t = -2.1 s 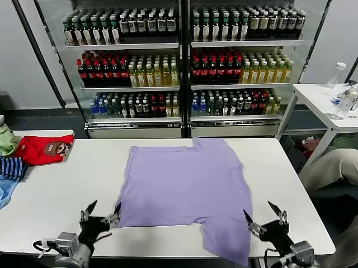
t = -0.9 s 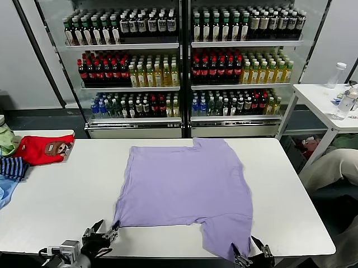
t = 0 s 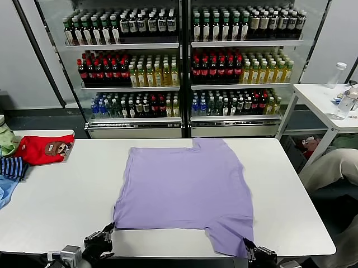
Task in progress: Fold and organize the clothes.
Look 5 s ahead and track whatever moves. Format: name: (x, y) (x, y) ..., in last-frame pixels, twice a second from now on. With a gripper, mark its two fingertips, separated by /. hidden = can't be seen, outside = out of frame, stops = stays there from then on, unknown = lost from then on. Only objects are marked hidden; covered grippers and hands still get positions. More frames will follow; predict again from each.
purple T-shirt: (189, 190) (186, 193) (182, 187) (182, 185) (182, 183) (182, 183) (182, 183) (180, 188) (178, 196) (176, 202) (176, 205)
robot's left gripper: (112, 225)/(113, 226) (99, 230)/(101, 230) (103, 206)/(105, 206) (111, 189)/(113, 189) (114, 188)/(119, 188) (105, 200)/(124, 200) (107, 206)/(121, 206) (112, 206)/(114, 206) (100, 218)/(101, 218) (90, 223)/(95, 223) (83, 206)/(104, 207)
robot's right gripper: (247, 239)/(246, 240) (245, 231)/(244, 232) (236, 200)/(234, 201) (234, 189)/(232, 189) (236, 191)/(228, 193) (253, 202)/(232, 207) (245, 211)/(233, 213) (243, 215)/(241, 215) (244, 232)/(242, 232) (254, 230)/(243, 232) (261, 195)/(237, 200)

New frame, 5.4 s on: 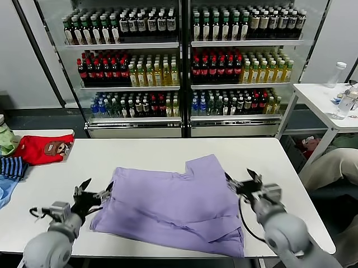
purple T-shirt: (175, 207) (175, 207) (175, 207) (175, 207) (175, 206) (173, 206) (171, 207) (169, 211) (169, 215) stops
robot's left gripper: (91, 178)/(113, 181) (99, 166)/(118, 168) (102, 166)/(119, 169) (110, 168)/(119, 170) (117, 170)/(118, 170) (113, 166)/(114, 166) (109, 172)/(110, 172) (106, 181)/(107, 181) (105, 185)/(106, 185) (99, 189)/(108, 191) (94, 197)/(114, 198)
robot's right gripper: (238, 163)/(218, 167) (224, 151)/(205, 153) (222, 154)/(204, 156) (216, 158)/(206, 158) (212, 158)/(211, 158) (214, 152)/(213, 152) (224, 164)/(223, 165) (226, 183)/(224, 183) (226, 195)/(224, 195) (236, 199)/(222, 200) (239, 201)/(216, 204)

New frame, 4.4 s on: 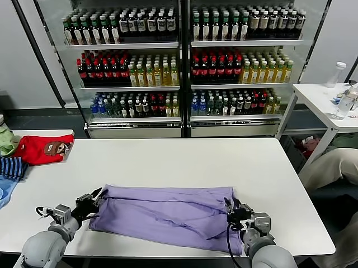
purple T-shirt: (169, 216) (169, 216) (169, 216) (169, 216) (142, 211) (116, 207) (134, 207) (139, 208) stops
robot's left gripper: (101, 189)/(107, 190) (95, 196)/(114, 197) (102, 200)/(115, 200) (109, 199)/(111, 199) (75, 189)/(76, 189) (61, 181)/(63, 181) (133, 183)/(135, 183) (152, 179)/(161, 178) (99, 194)/(120, 192) (100, 204)/(118, 202) (112, 205)/(118, 204)
robot's right gripper: (234, 199)/(223, 200) (240, 201)/(216, 204) (239, 202)/(216, 206) (239, 203)/(216, 206) (241, 199)/(218, 203) (244, 193)/(220, 197) stops

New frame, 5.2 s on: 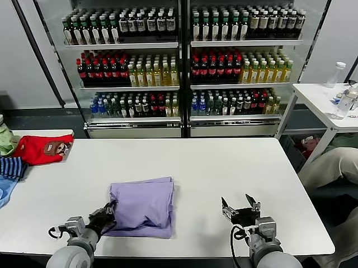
purple T-shirt: (140, 208) (78, 201) (57, 193) (122, 200) (148, 203) (148, 203) (148, 203) (155, 201) (175, 198) (186, 197) (186, 197)
robot's left gripper: (113, 202)/(115, 202) (50, 186)/(52, 186) (53, 170)/(54, 171) (142, 172)/(149, 173) (84, 153)/(108, 156) (70, 156)/(98, 159) (67, 159)/(95, 161) (65, 161)/(93, 163) (73, 161)/(100, 163) (80, 158)/(107, 161) (90, 157)/(115, 161)
robot's right gripper: (245, 196)/(222, 200) (245, 194)/(222, 197) (245, 195)/(221, 198) (248, 195)/(224, 198) (232, 186)/(209, 190) (194, 199)/(173, 202) (185, 207)/(172, 208) (183, 193)/(182, 193) (218, 179)/(213, 180) (246, 165)/(228, 169) (264, 149)/(241, 156)

